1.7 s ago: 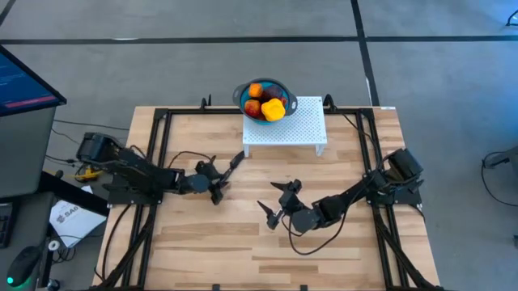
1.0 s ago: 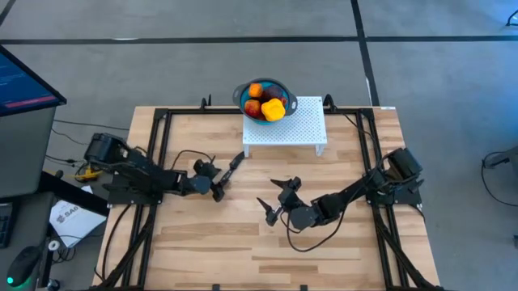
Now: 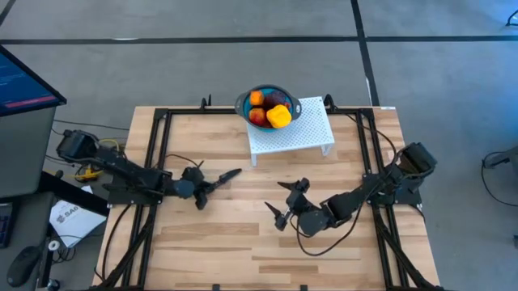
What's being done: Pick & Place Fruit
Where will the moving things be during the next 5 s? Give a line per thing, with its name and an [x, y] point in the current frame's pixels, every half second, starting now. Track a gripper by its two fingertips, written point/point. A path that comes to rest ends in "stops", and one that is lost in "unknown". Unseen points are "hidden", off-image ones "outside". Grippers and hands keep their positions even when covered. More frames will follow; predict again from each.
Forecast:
black knife: [221, 180] [220, 194] [220, 196] [220, 195] [219, 194] [219, 194] [219, 194] [219, 194] [219, 194] [249, 183] [280, 172]
robot's left gripper: [210, 186]/[212, 190] [209, 199]/[210, 203] [210, 197]/[211, 202] [209, 194]/[210, 203] [213, 192]/[213, 206] [217, 189]/[214, 205] [217, 188]/[214, 205] [216, 191]/[213, 207] [207, 191]/[209, 202] [210, 195]/[211, 199] [253, 187]/[254, 191]
robot's right gripper: [265, 203]/[277, 184] [257, 180]/[267, 167] [256, 162]/[257, 160] [255, 160]/[255, 160] [256, 158]/[256, 158] [256, 151]/[257, 151] [258, 144]/[258, 144] [251, 174]/[251, 174] [279, 205]/[279, 205] [302, 208]/[302, 208] [312, 212]/[312, 212]

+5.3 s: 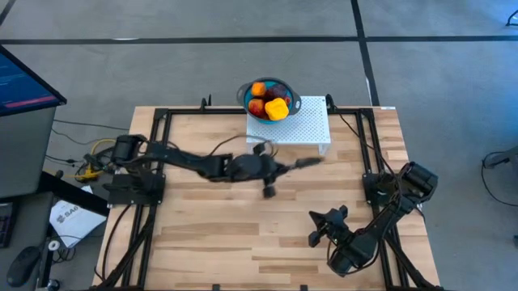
black knife: [299, 165] [301, 141] [300, 133] [295, 135] [291, 134] stops
robot's left gripper: [284, 166]/[285, 171] [290, 137]/[293, 142] [288, 135]/[291, 141] [284, 137]/[286, 143] [281, 134]/[284, 140] [278, 128]/[284, 137] [280, 130]/[285, 140] [267, 170]/[268, 182] [210, 163]/[209, 174] [202, 162]/[201, 173] [204, 170]/[204, 171]
robot's right gripper: [310, 213]/[310, 213] [308, 213]/[308, 213] [307, 213]/[307, 213] [306, 214]/[306, 214] [306, 214]/[306, 214] [306, 215]/[306, 215] [306, 215]/[306, 215] [305, 215]/[305, 215] [296, 203]/[296, 203] [290, 195]/[290, 195] [289, 192]/[289, 192]

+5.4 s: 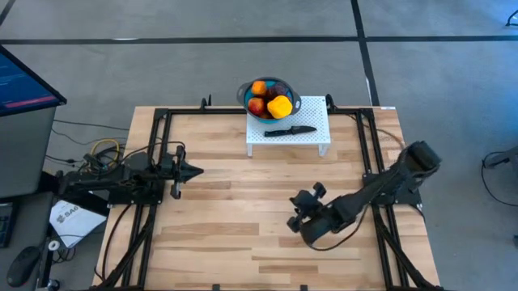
robot's right gripper: [289, 200]/[289, 200] [300, 186]/[300, 186] [310, 164]/[310, 164] [312, 166]/[312, 166] [320, 167]/[320, 167] [325, 171]/[325, 171] [327, 181]/[327, 181] stops

